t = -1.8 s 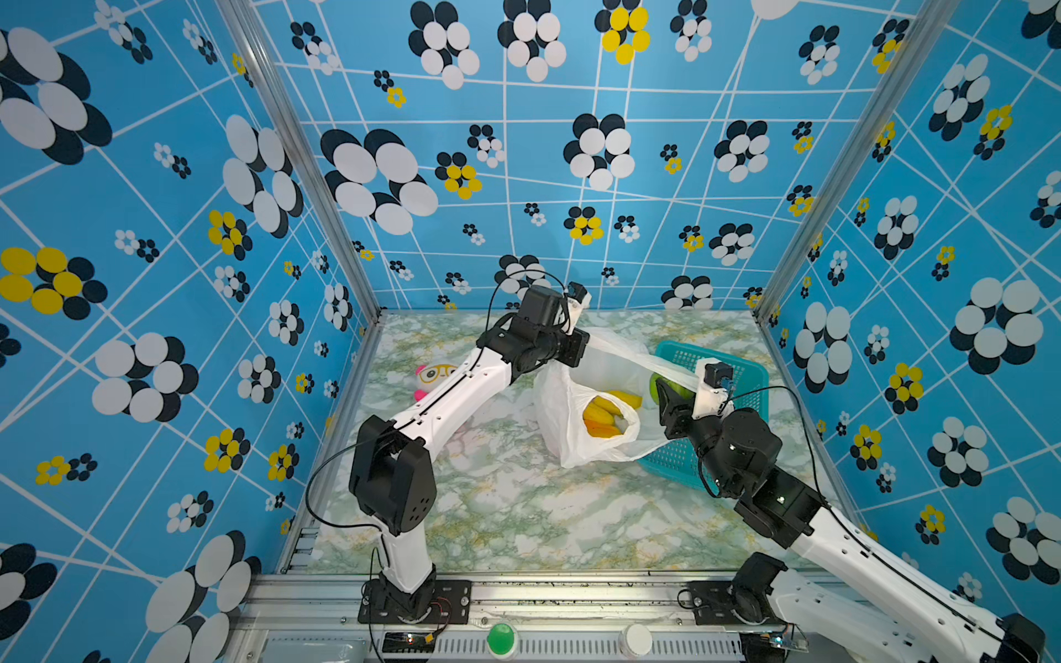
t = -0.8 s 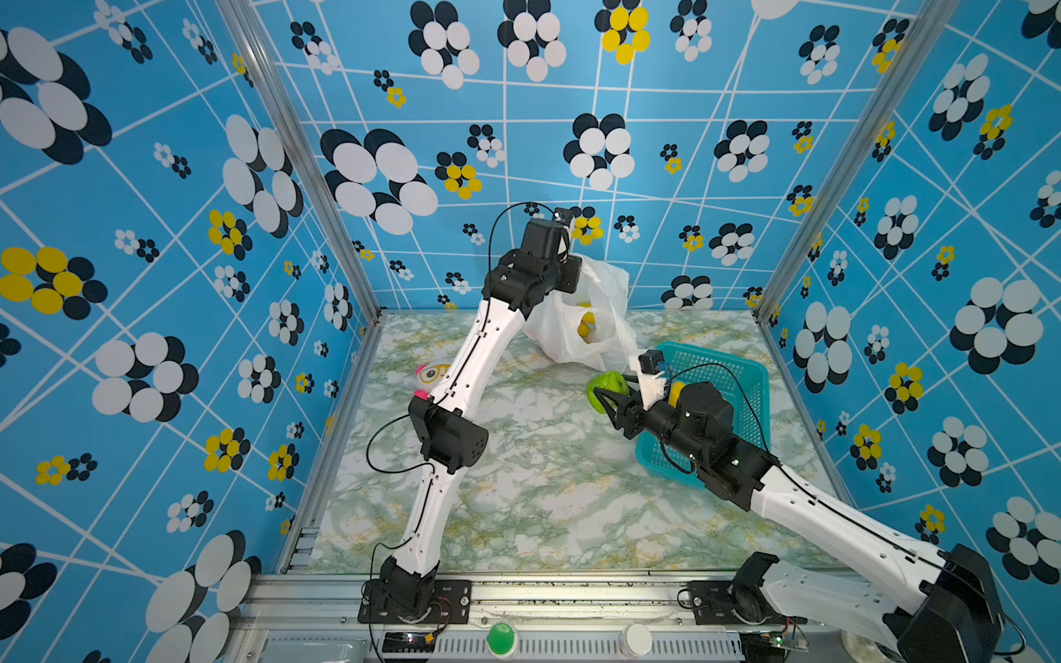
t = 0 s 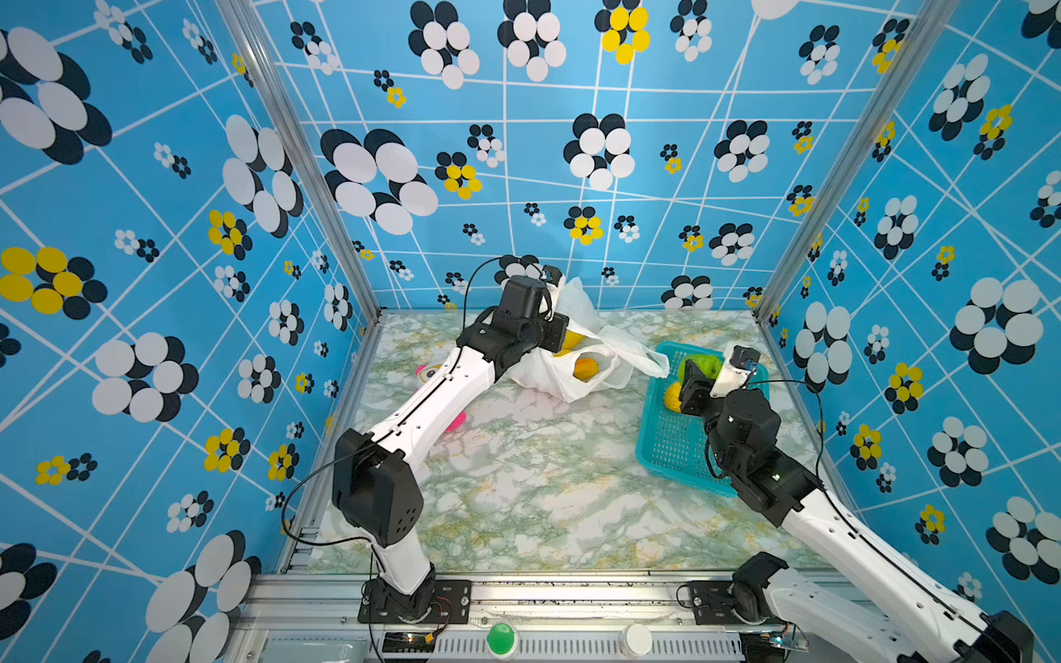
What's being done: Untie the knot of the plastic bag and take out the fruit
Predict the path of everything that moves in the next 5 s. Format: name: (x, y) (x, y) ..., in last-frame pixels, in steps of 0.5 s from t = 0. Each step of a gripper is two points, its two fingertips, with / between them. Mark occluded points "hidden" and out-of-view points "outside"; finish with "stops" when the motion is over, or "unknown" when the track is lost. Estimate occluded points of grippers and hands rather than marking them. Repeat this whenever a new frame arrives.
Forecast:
green fruit: (701, 371) hidden hidden (700, 411) hidden (700, 411) stops
yellow-orange mango: (585, 368) (582, 393) (582, 393) (582, 393) (582, 393) (582, 393) hidden hidden (580, 394) (580, 394) hidden
yellow banana-like fruit: (567, 343) (579, 360) stops
robot's left gripper: (560, 322)/(561, 322) (563, 333)/(564, 333) (564, 335)/(565, 335) (565, 335)/(566, 335) (566, 335)/(567, 336) (566, 335)/(567, 336) (565, 337)/(566, 337) (564, 337)/(565, 337) (564, 338)/(565, 338) (551, 334)/(572, 341) (542, 336)/(557, 341)
robot's right gripper: (689, 362)/(714, 367) (701, 380)/(722, 389) (690, 379)/(719, 392) (694, 372)/(719, 381) (605, 399)/(616, 393) (584, 386)/(600, 381) (567, 392)/(570, 391) (557, 405)/(558, 404) (572, 406)/(598, 391) (566, 402)/(566, 401) (543, 395)/(544, 395)

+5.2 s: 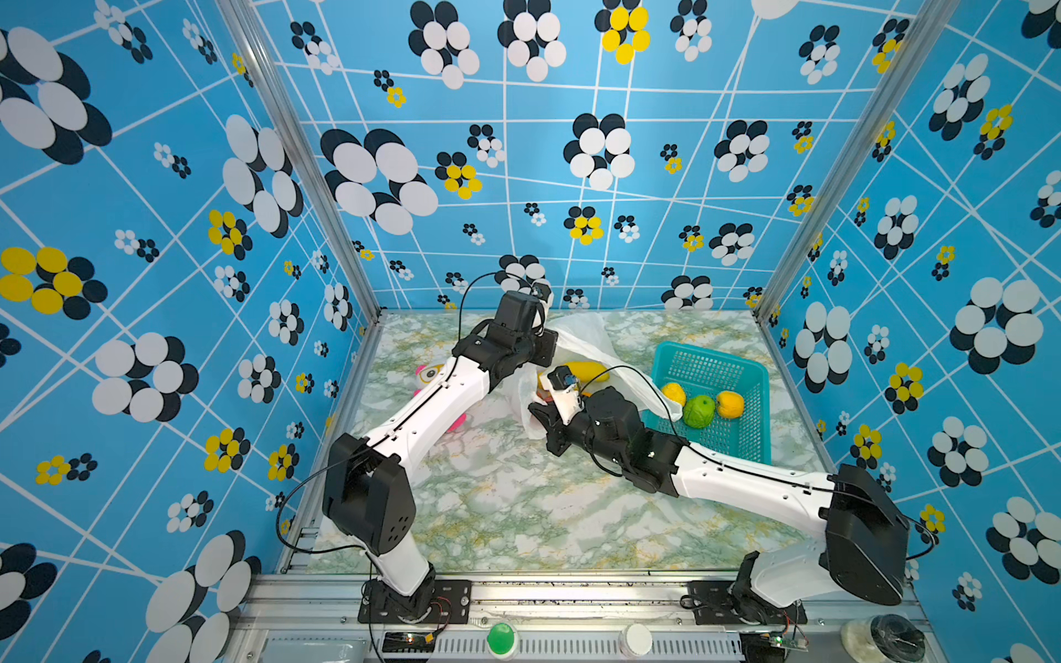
white plastic bag: (572, 373) (579, 383) (581, 385) stops
pinkish red fruit: (545, 399) (545, 416) (548, 419) (552, 419) hidden (550, 411) hidden (557, 409) (571, 407) (631, 398) (688, 402)
robot's right gripper: (529, 408)/(530, 407) (538, 421)/(565, 399) (604, 411)/(610, 407) (554, 419)/(564, 413) (529, 422)/(555, 406) (543, 415)/(568, 404) (524, 422)/(551, 411) (535, 414)/(555, 406) (553, 410)/(574, 402) (592, 401)/(614, 390) (684, 394)/(709, 402)

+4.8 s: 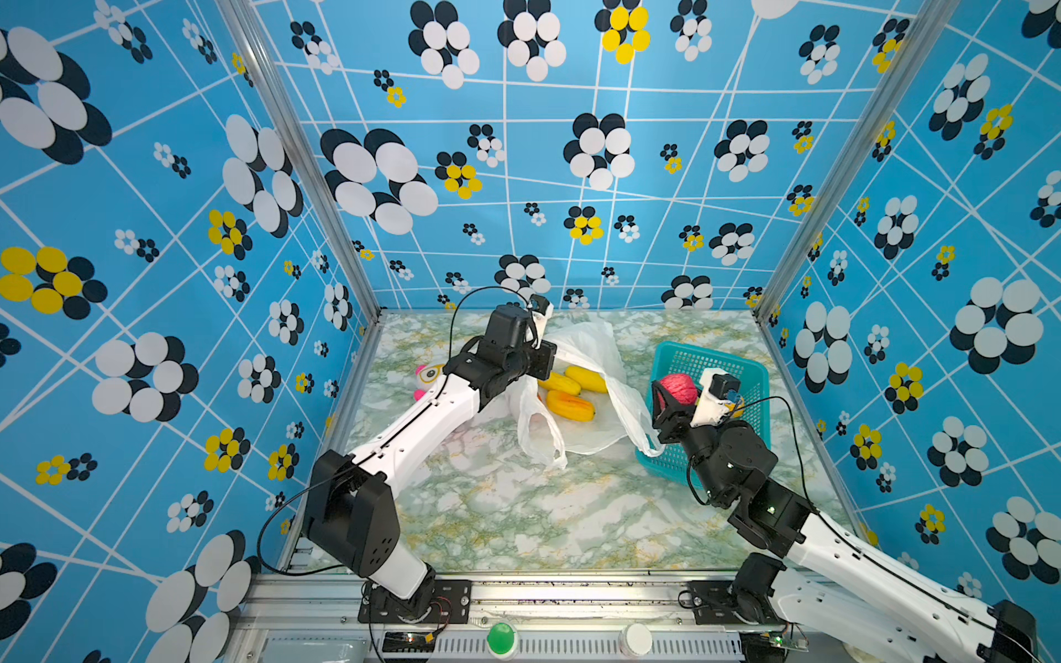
pinkish red fruit: (676, 391) (706, 418) hidden hidden (691, 441) hidden (691, 439) hidden hidden hidden hidden
robot's right gripper: (655, 384)/(680, 383) (699, 407)/(721, 420) (696, 422)/(716, 437) (693, 411)/(725, 435) (683, 392)/(711, 397) (583, 419)/(601, 405) (566, 422)/(577, 412) (565, 416)/(578, 406) (559, 412)/(580, 396) (564, 404)/(578, 394) (577, 404)/(588, 397)

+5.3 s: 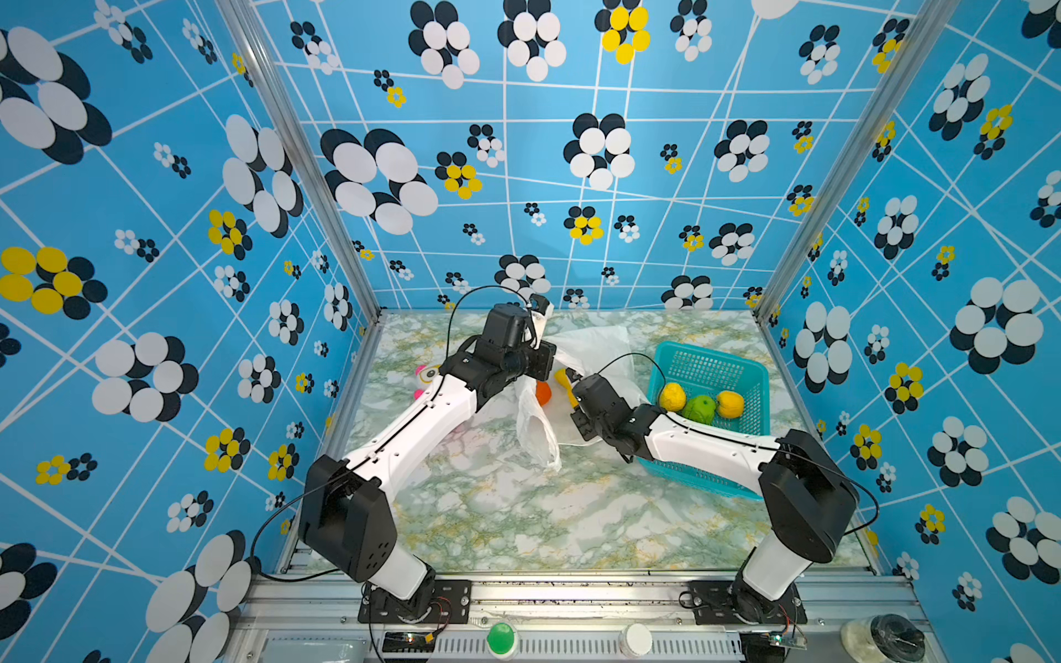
yellow-orange mango: (569, 390) (602, 398) (637, 394) (616, 410) (695, 399) (748, 396) (724, 396) hidden (718, 441) stops
robot's right gripper: (581, 407)/(591, 401) (598, 406)/(608, 401) (640, 398)/(650, 394) (593, 418)/(600, 413) (673, 397)/(683, 393) (756, 402)/(768, 405) (715, 402)/(726, 405) (715, 419)/(724, 424) (716, 429)/(733, 442) (723, 411)/(747, 431) (684, 385)/(709, 390)

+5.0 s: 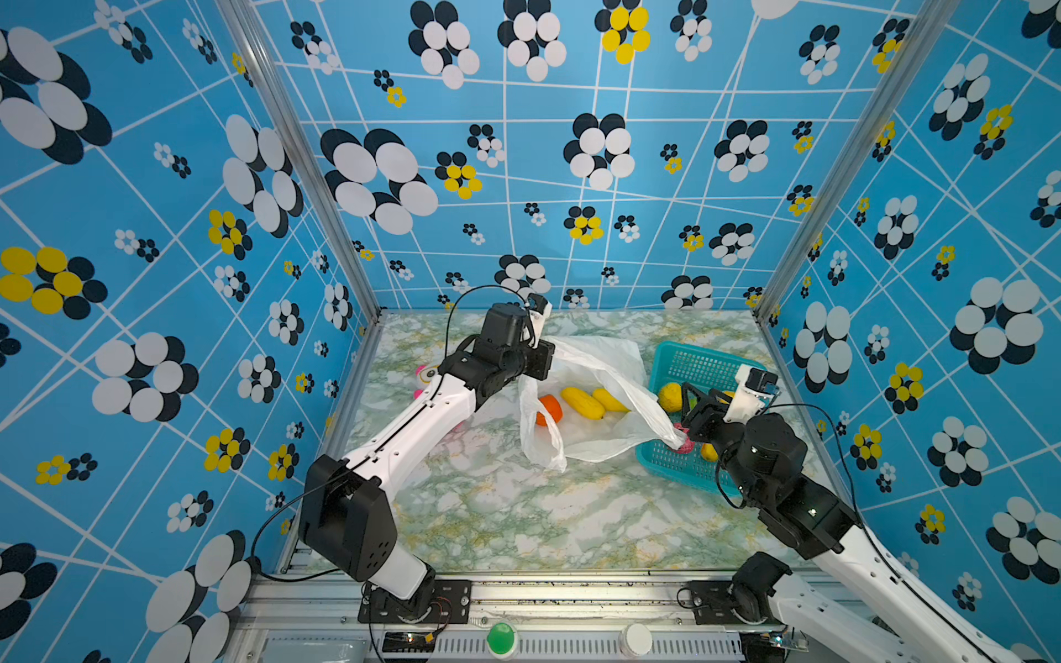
robot's right gripper: (684, 385)/(709, 390) (603, 408)/(625, 397) (568, 412)/(587, 399) (600, 408)/(626, 391) (562, 415)/(583, 398) (571, 415)/(585, 405) (577, 417)/(598, 404) (569, 421)/(596, 403) (541, 407)/(568, 390) (563, 414)/(593, 397) (569, 420)/(600, 403)

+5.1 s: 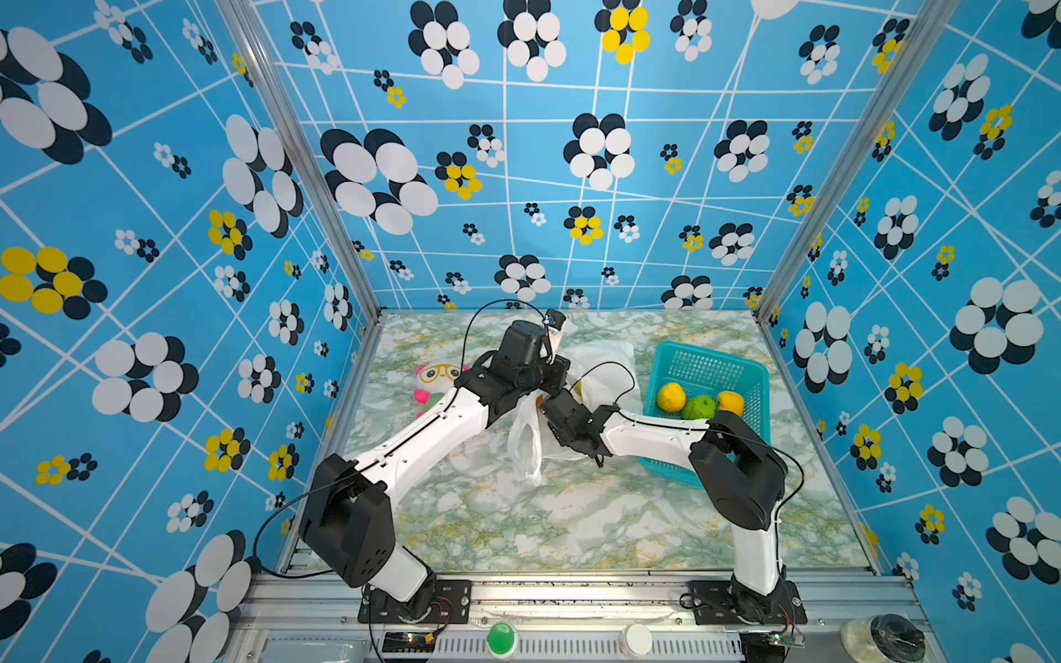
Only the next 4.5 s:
small dark orange fruit: (542, 401) hidden hidden (547, 398) (550, 397) (556, 407) (612, 401) (668, 396) (675, 405) (664, 419)
robot's right gripper: (564, 421)/(595, 404) (527, 411)/(558, 395) (511, 397)/(542, 386) (529, 403)/(551, 396) (542, 397)/(566, 392) (541, 410)/(566, 397) (623, 389)/(652, 381) (679, 384)/(707, 390) (659, 402)/(683, 410) (652, 401)/(680, 411)

